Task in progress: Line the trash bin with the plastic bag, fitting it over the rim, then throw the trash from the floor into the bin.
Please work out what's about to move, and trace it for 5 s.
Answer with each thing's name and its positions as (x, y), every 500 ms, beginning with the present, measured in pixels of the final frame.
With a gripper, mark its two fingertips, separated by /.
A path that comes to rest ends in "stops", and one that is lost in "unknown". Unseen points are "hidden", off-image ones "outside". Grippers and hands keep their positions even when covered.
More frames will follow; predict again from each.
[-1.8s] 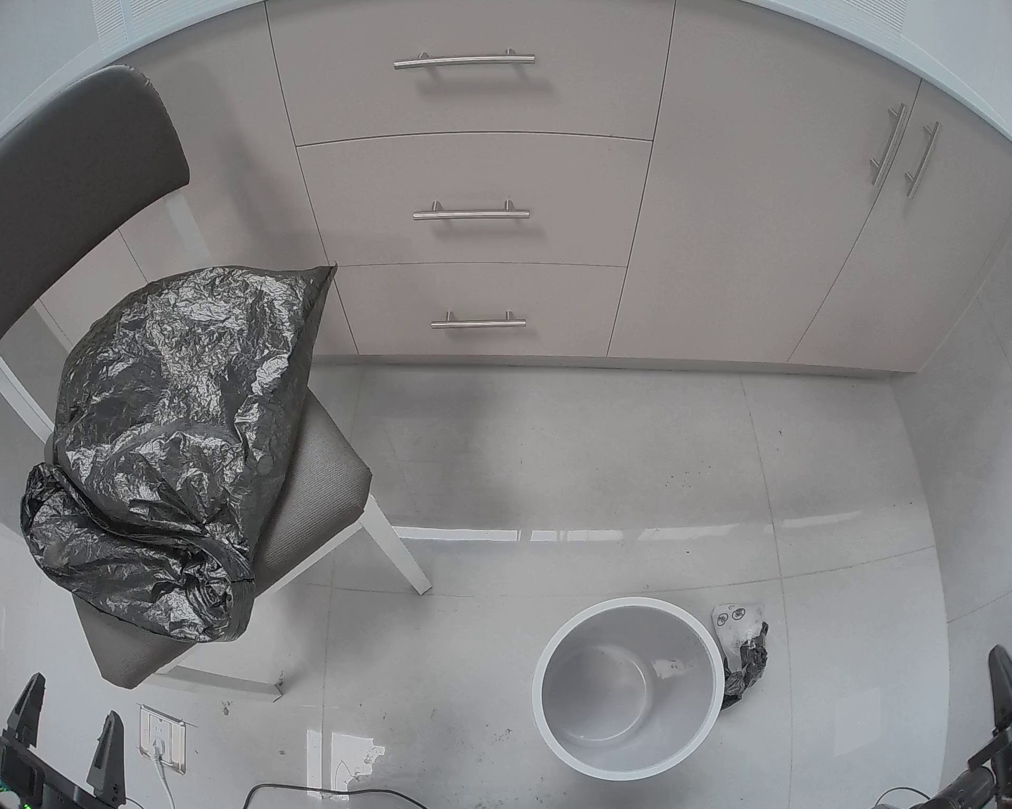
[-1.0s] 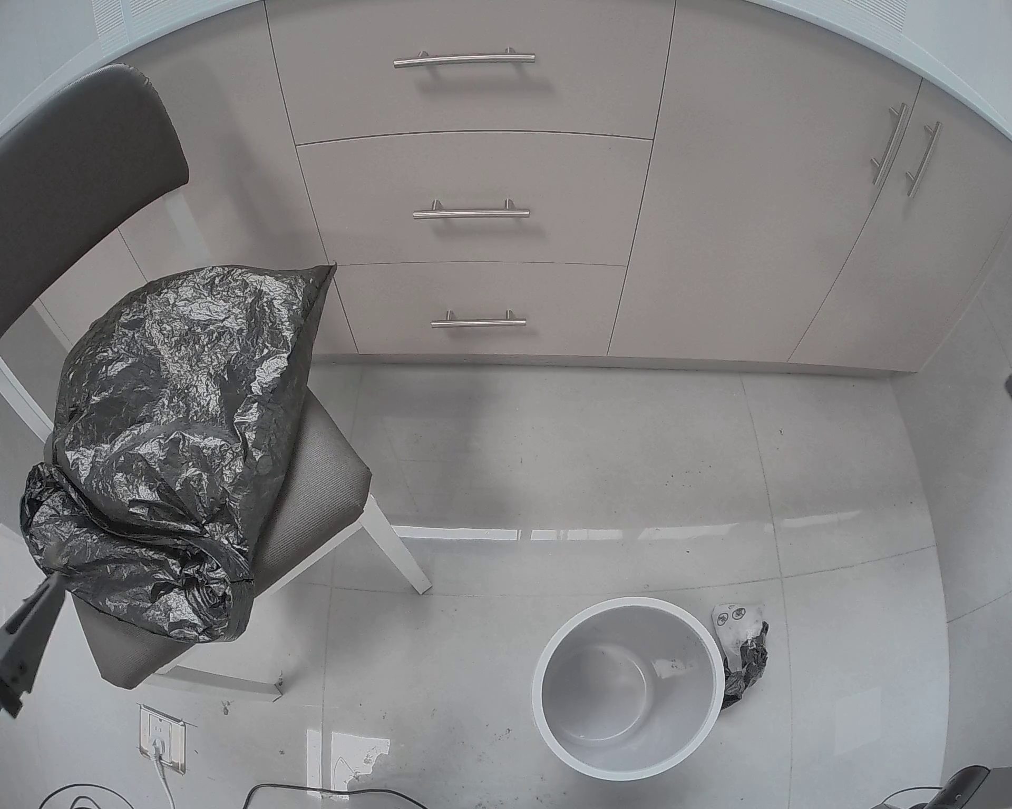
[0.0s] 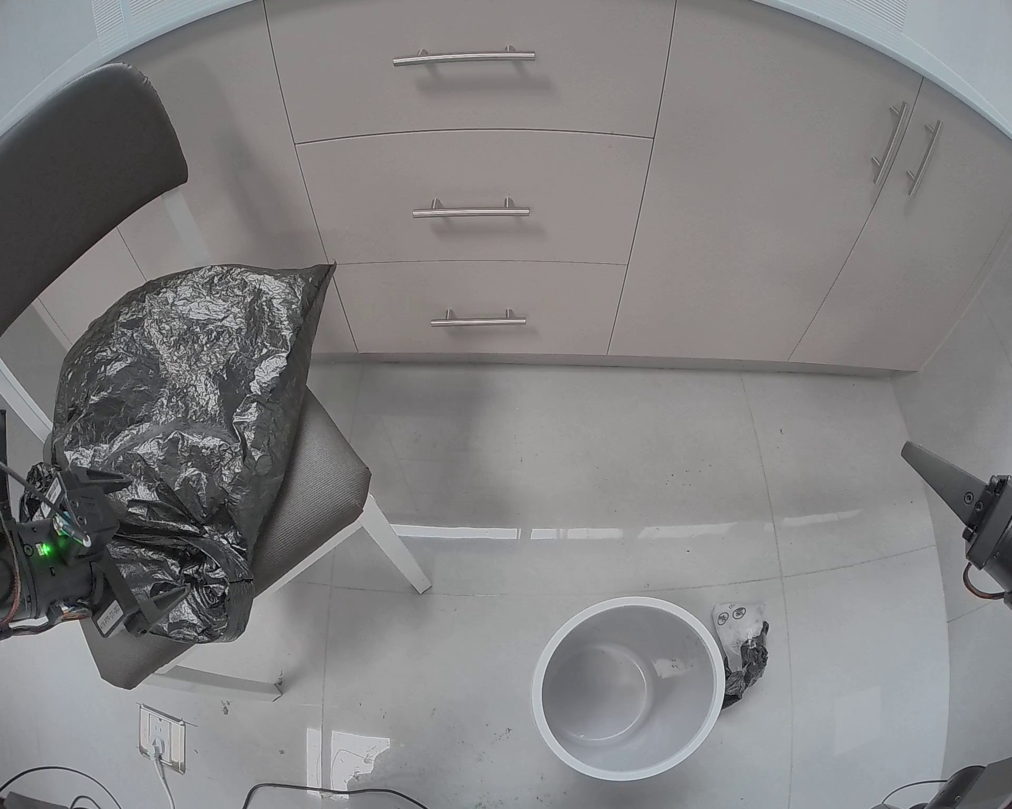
black plastic bag: (177, 446) (181, 443) (184, 441) (186, 436) (186, 420) (183, 398) (284, 382) (393, 392) (422, 395) (428, 385) (457, 375)
left gripper: (131, 480)/(188, 589) (159, 495)/(203, 586) (187, 510)/(219, 583) (210, 513)/(230, 566) (218, 473)/(229, 499) (212, 384)/(217, 392) (315, 219)/(321, 229) (452, 234)/(458, 245) (496, 259)/(501, 270) (488, 260)/(493, 271) (495, 286)/(499, 297)
right gripper: (903, 447)/(933, 466) (903, 445)/(933, 464) (904, 444)/(933, 463) (905, 442)/(933, 461) (907, 439)/(934, 459) (906, 436)/(933, 455) (751, 460)/(802, 447) (563, 553)/(654, 497) (468, 568)/(576, 503) (438, 527)/(528, 481) (539, 467)/(578, 448)

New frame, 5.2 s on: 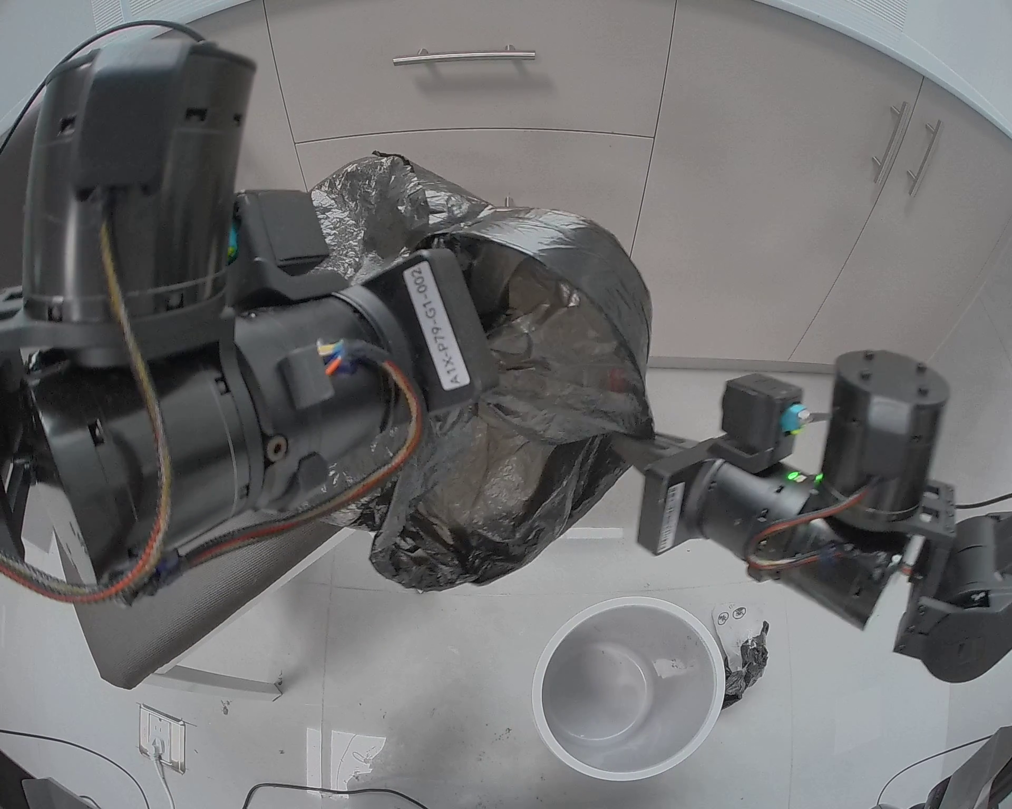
black plastic bag: (474, 371) (487, 419) (493, 408) (481, 404) (478, 402) (502, 415) (565, 456) (627, 497) (669, 543) (682, 597) (692, 640)
left gripper: (503, 303)/(508, 314) (534, 351)/(538, 362) (527, 329)/(530, 340) (514, 318)/(517, 329) (511, 319)/(514, 330) (516, 337)/(519, 348) (531, 378)/(533, 388) (545, 418)/(547, 428) (565, 469)/(566, 479) (594, 537)/(594, 545) (617, 596)/(617, 604)
right gripper: (612, 441)/(625, 433) (816, 419)/(824, 412) (710, 564)/(753, 523) (537, 591)/(634, 520) (452, 581)/(543, 519) (491, 553)/(554, 513) (623, 539)/(666, 511) (756, 526)/(779, 509) (832, 549)/(842, 539) (824, 627)/(832, 617) (814, 686)/(820, 676)

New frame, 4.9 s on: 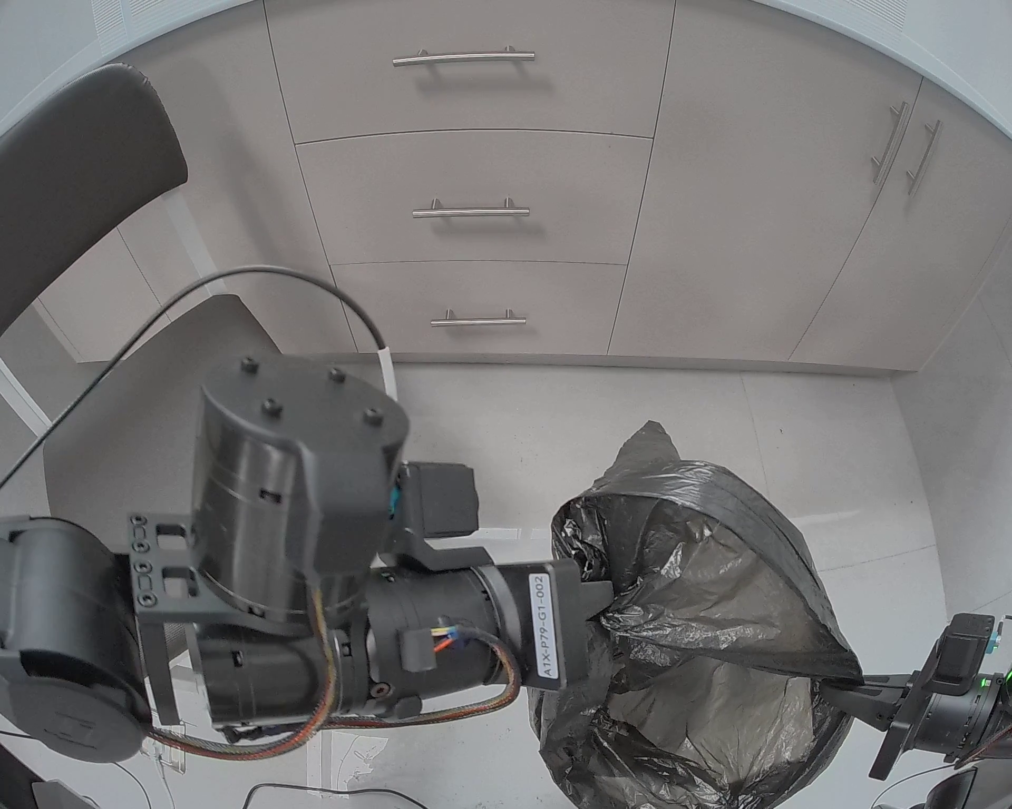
black plastic bag: (693, 640) (689, 640) (653, 619) (650, 640) (656, 651) (657, 661) (655, 670) (654, 672) (653, 672) (644, 672) (636, 672)
left gripper: (617, 591)/(617, 599) (618, 616)/(618, 624) (610, 638)/(610, 646) (623, 665)/(623, 673) (637, 695)/(637, 702) (644, 722)/(644, 730) (648, 748)/(648, 756) (640, 742)/(640, 750) (629, 728)/(629, 736) (617, 721)/(617, 728) (604, 713)/(604, 720)
right gripper: (817, 689)/(824, 679) (799, 673)/(803, 664) (754, 627)/(757, 619) (742, 676)/(745, 670) (736, 712)/(738, 706) (736, 746)/(736, 739) (739, 777)/(738, 770) (744, 764)/(743, 756) (749, 740)/(749, 732) (742, 732)/(742, 724) (734, 725)/(734, 717)

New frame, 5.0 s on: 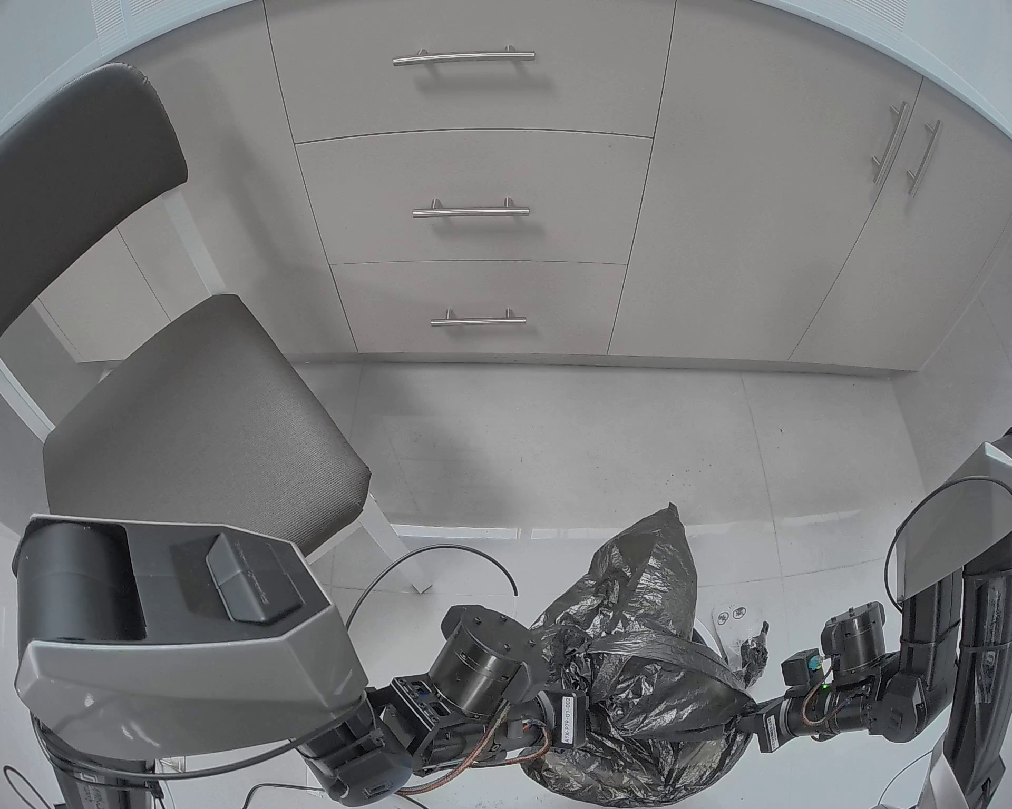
black plastic bag: (636, 672) (634, 674) (632, 675) (631, 676) (631, 676) (631, 676) (631, 678) (630, 685) (626, 694) (623, 702) (622, 705)
right gripper: (734, 725)/(734, 717) (709, 662)/(713, 655) (685, 599)/(693, 592) (667, 562)/(675, 556) (649, 551)/(656, 544) (634, 552)/(640, 546) (625, 561)/(631, 555) (626, 594)/(631, 587) (621, 630)/(626, 623) (614, 648)/(619, 642) (610, 644)/(614, 638)

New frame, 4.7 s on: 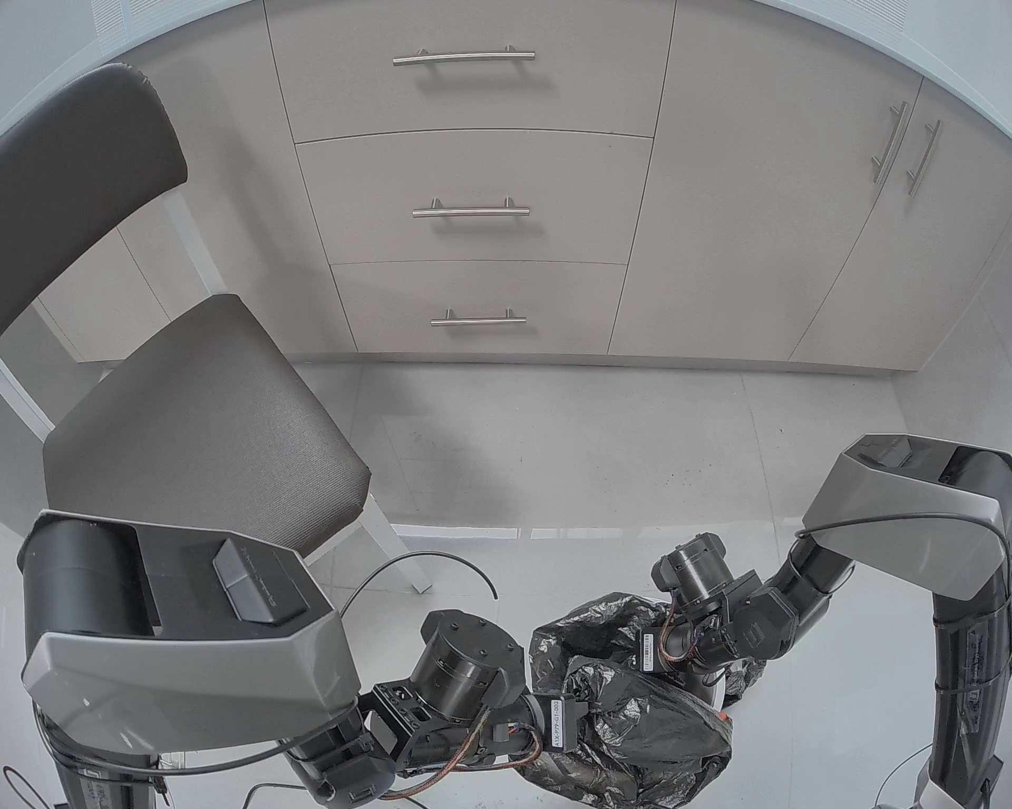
black plastic bag: (623, 705) (621, 705) (620, 705) (619, 705) (619, 705) (615, 708) (606, 717) (609, 717) (613, 713) stops
right gripper: (612, 651)/(617, 645) (608, 640)/(613, 634) (607, 624)/(612, 618) (611, 600)/(615, 593) (616, 575)/(618, 569) (615, 579)/(617, 572) (607, 623)/(609, 616) (602, 619)/(604, 613) (602, 607)/(604, 600) (602, 594)/(604, 588) (595, 611)/(597, 604)

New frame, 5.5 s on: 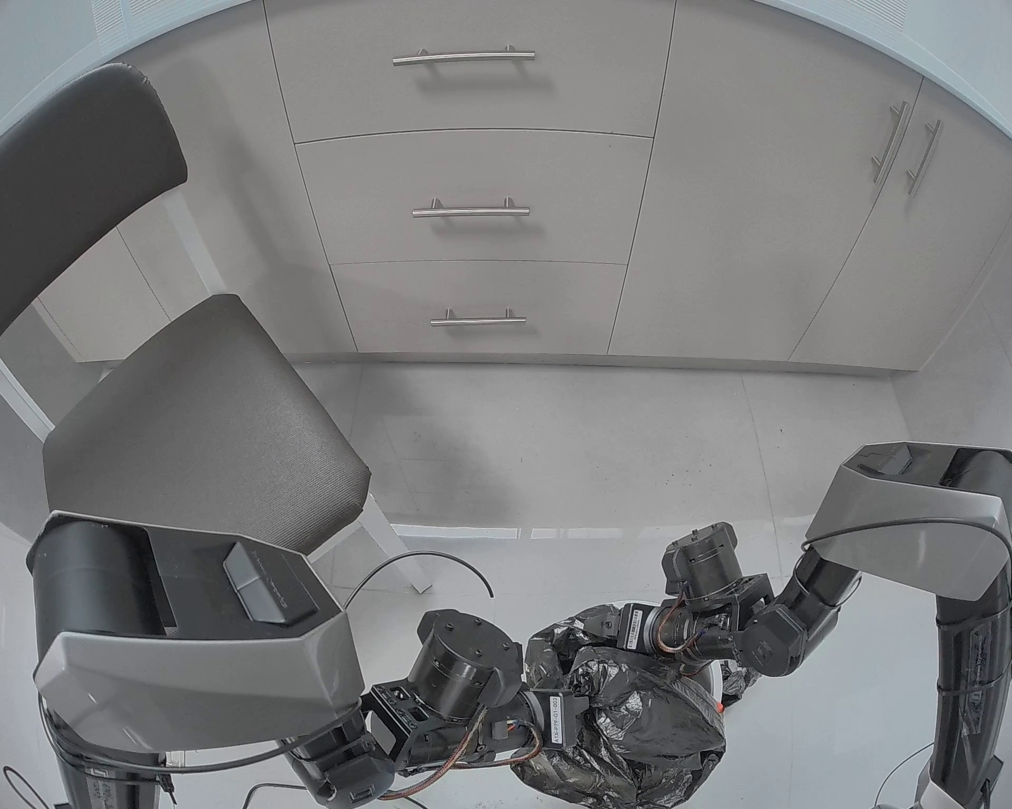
black plastic bag: (617, 711) (617, 711) (617, 711) (618, 703) (621, 697) (628, 693) (634, 689) stops
left gripper: (593, 706)/(593, 714) (592, 702)/(593, 709) (590, 678)/(591, 686) (606, 656)/(607, 664) (614, 645)/(615, 653) (611, 650)/(612, 658) (607, 656)/(608, 664) (602, 667)/(604, 675) (600, 674)/(598, 696) (601, 668)/(591, 726) (562, 660)/(556, 710)
right gripper: (587, 627)/(590, 621) (604, 631)/(608, 624) (659, 660)/(667, 649) (658, 699)/(658, 681) (662, 709)/(658, 690) (673, 677)/(671, 665) (678, 650)/(676, 642) (673, 635)/(671, 628) (667, 630)/(665, 618) (663, 634)/(660, 610) (660, 635)/(657, 602)

